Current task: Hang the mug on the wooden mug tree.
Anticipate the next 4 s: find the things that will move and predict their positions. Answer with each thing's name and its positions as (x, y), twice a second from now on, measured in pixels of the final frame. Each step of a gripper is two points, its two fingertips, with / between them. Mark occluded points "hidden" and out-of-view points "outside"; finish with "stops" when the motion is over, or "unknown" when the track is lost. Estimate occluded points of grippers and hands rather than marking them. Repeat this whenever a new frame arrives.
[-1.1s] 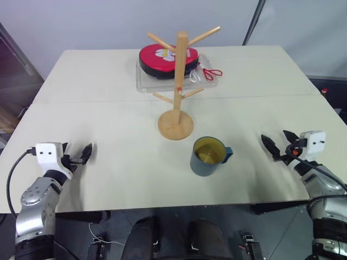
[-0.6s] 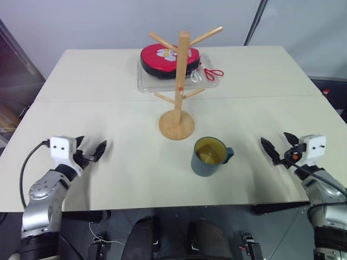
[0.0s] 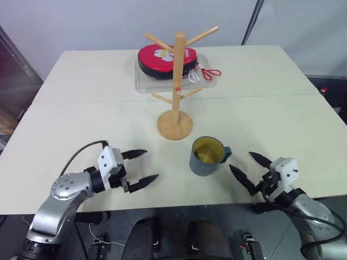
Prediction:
blue mug with yellow interior: (209, 156) (210, 157) (210, 157) (210, 158) (189, 138) (175, 120) (173, 111) (175, 110) (178, 109)
left gripper: (147, 151)/(159, 174) (149, 154)/(159, 179) (148, 154)/(159, 178) (147, 154)/(158, 178) (137, 141)/(150, 163) (127, 128)/(142, 149) (123, 118)/(139, 139) (123, 115)/(139, 135) (122, 111)/(139, 131)
right gripper: (229, 164)/(249, 152) (224, 160)/(239, 150) (223, 155)/(232, 148) (223, 150)/(225, 147) (202, 124)/(204, 120) (188, 103)/(190, 100) (184, 94)/(189, 84) (183, 94)/(195, 73) (183, 94)/(200, 62)

